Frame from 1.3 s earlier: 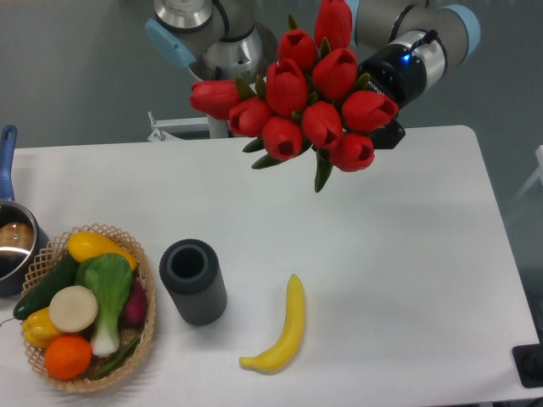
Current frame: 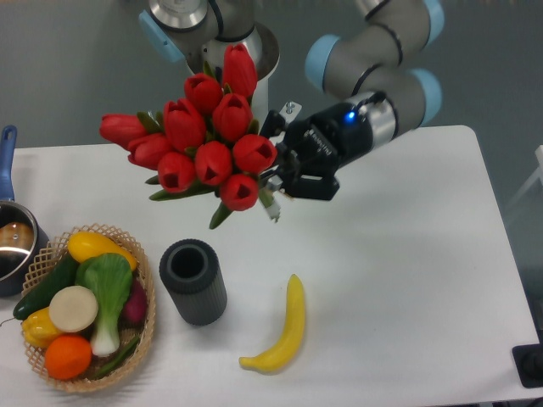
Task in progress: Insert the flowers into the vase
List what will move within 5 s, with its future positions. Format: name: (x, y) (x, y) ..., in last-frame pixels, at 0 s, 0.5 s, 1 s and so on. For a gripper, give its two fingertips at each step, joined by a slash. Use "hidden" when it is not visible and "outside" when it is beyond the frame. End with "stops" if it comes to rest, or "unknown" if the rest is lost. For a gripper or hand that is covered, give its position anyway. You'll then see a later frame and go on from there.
red tulip bouquet: (202, 142) (176, 165) (167, 172) (154, 179) (142, 186) (130, 192) (122, 199) (125, 205) (128, 211) (130, 215) (132, 220)
gripper: (243, 190)/(233, 177) (221, 214)/(212, 202) (210, 215)/(201, 204) (191, 228)/(183, 216) (185, 228)/(177, 216) (174, 234)/(167, 223) (167, 237)/(160, 226) (168, 241)/(160, 229) (170, 246)/(162, 234) (171, 249)/(163, 237) (172, 252)/(164, 240)

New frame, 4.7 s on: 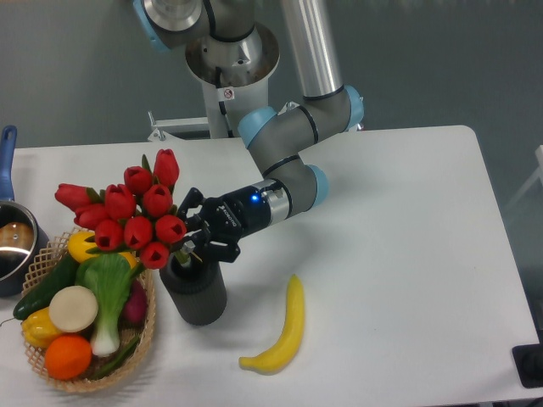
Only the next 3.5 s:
red tulip bouquet: (131, 217) (133, 221) (126, 259) (137, 241) (145, 249) (150, 254) stops
dark gray ribbed vase: (193, 282) (193, 282) (193, 282) (187, 294) stops
gripper: (171, 250)/(163, 238) (172, 252)/(164, 240) (176, 254)/(165, 237) (180, 253)/(169, 236) (197, 255)/(183, 238) (248, 270)/(215, 232) (295, 240)/(250, 202) (385, 167)/(325, 148)

